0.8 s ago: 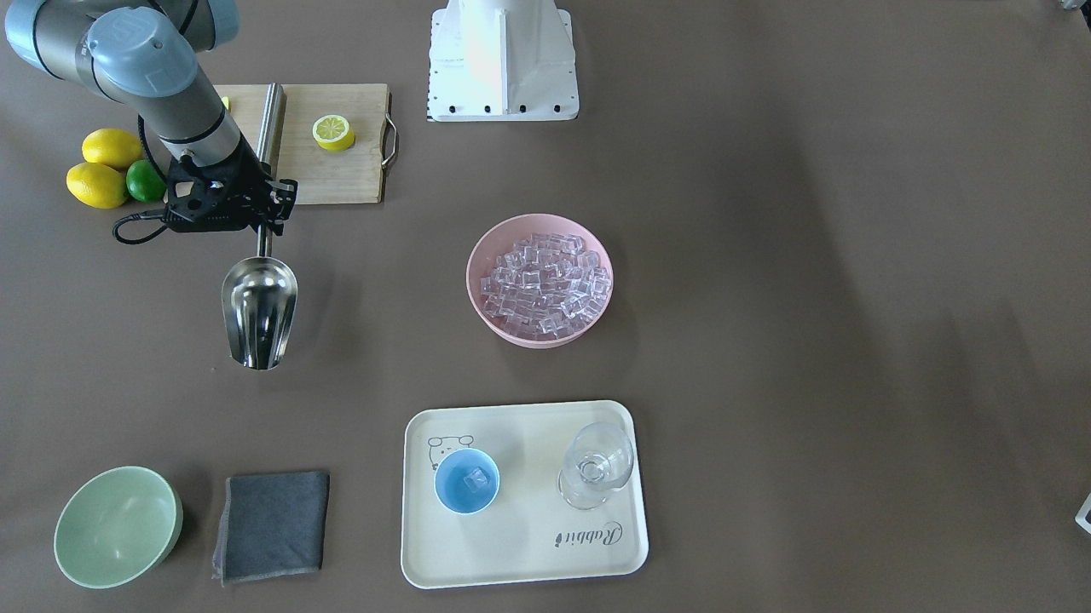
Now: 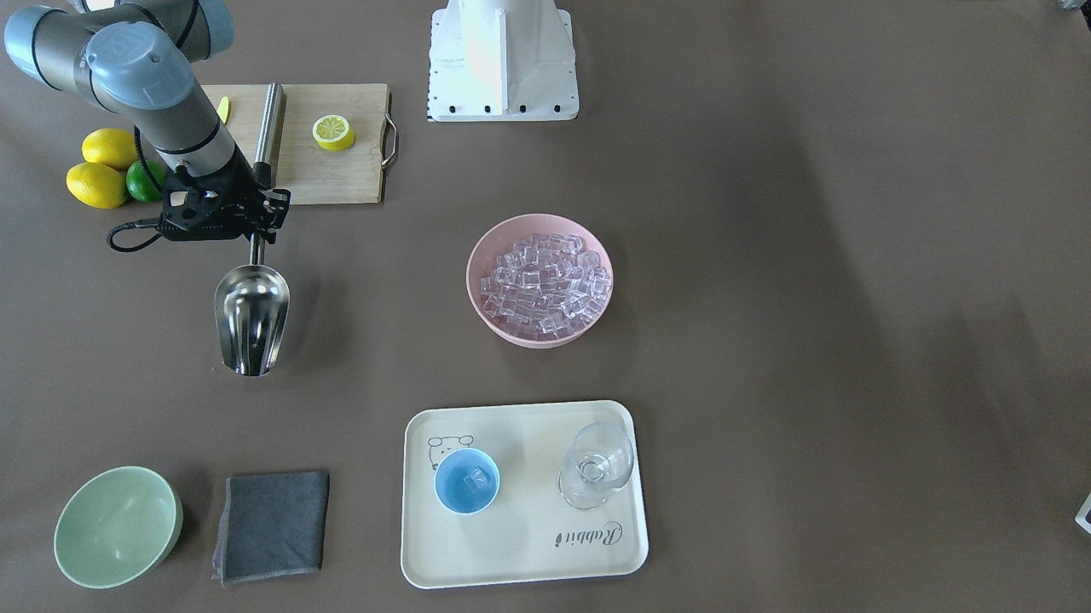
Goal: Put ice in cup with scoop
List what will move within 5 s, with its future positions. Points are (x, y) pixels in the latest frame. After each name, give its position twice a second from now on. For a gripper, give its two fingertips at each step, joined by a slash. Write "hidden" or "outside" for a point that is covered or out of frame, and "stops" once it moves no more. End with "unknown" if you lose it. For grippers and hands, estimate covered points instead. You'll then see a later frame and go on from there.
robot's right gripper: (273, 243)/(259, 244) (284, 241)/(260, 242) (303, 217)/(243, 226) (247, 224)/(181, 235) (152, 250)/(80, 259) (5, 281)/outside outside outside outside outside outside

